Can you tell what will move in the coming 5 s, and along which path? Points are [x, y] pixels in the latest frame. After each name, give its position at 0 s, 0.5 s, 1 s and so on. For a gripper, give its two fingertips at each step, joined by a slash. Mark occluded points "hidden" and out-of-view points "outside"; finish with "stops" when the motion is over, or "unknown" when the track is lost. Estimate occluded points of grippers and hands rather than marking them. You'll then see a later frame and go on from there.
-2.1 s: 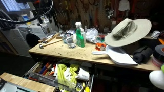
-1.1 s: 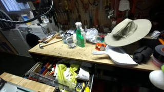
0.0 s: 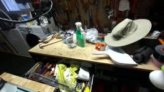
gripper: [50, 24]/[41, 24] [48, 27]/[38, 28] [45, 36]/[35, 37] [44, 51]/[36, 50] [47, 61]/[43, 58] [48, 62]/[44, 59] [50, 61]/[46, 59] [54, 73]/[48, 66] [58, 82]/[51, 73] [59, 90]/[52, 81] outside

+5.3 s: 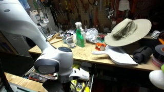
tool drawer: [61, 77] [61, 77] [61, 77] [61, 77] [61, 77] [61, 76] [63, 74] [64, 71] [66, 68] [67, 66] [68, 65]
gripper: outside outside outside outside outside outside outside [74, 85]/[74, 85] [76, 81]/[76, 81] [77, 77]/[77, 77] [78, 76]/[78, 76]

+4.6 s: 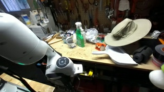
gripper: [77, 76]/[77, 76] [78, 76]/[77, 76] [78, 76]/[77, 76] [78, 75]/[78, 75] [78, 74]/[78, 74] [79, 73]/[79, 73] [79, 73]/[79, 73] [79, 73]/[79, 73] [79, 73]/[79, 73] [79, 72]/[78, 72] [78, 66]/[77, 66]

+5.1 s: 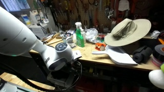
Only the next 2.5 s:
gripper: [77, 66]/[76, 66] [73, 65]/[73, 65] [70, 66]/[70, 66] [68, 56]/[63, 55] [61, 48]/[52, 46] [54, 41]/[47, 39]

